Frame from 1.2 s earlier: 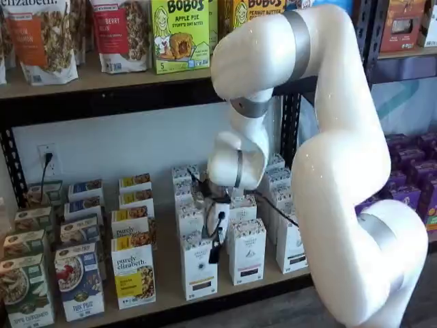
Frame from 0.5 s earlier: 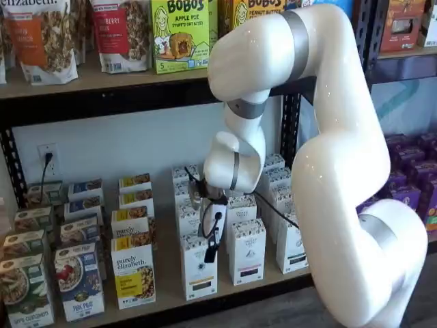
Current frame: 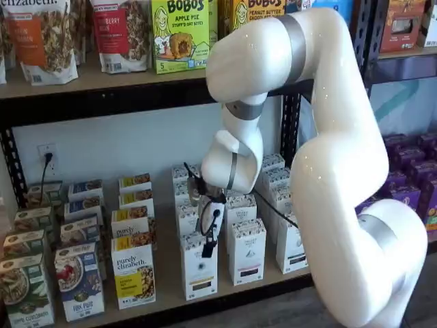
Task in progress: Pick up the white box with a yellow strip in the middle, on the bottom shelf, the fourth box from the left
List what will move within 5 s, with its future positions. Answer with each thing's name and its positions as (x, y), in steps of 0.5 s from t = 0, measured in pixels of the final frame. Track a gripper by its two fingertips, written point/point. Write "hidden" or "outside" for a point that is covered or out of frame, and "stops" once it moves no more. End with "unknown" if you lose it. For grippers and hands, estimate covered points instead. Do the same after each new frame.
gripper: (207, 255)/(201, 232) (205, 252)/(200, 229) (205, 250)/(199, 228) (207, 250)/(201, 228) (208, 251)/(202, 230) (207, 254)/(201, 233) (206, 257)/(201, 236) (206, 258)/(200, 237) (206, 256)/(201, 239) stops

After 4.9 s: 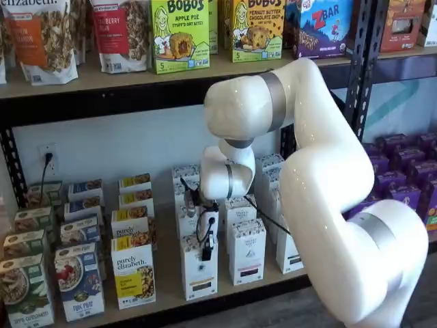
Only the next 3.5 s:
white box with yellow strip: (199, 266) (199, 266) (200, 267) (202, 270) (203, 277) (209, 280) (215, 278) (220, 275)
gripper: (206, 256)/(202, 241) (205, 256)/(202, 243) (205, 255)/(202, 243) (207, 258)/(204, 245) (209, 265)/(205, 252) (215, 268)/(211, 254) (224, 265)/(219, 251) (230, 255)/(224, 241)

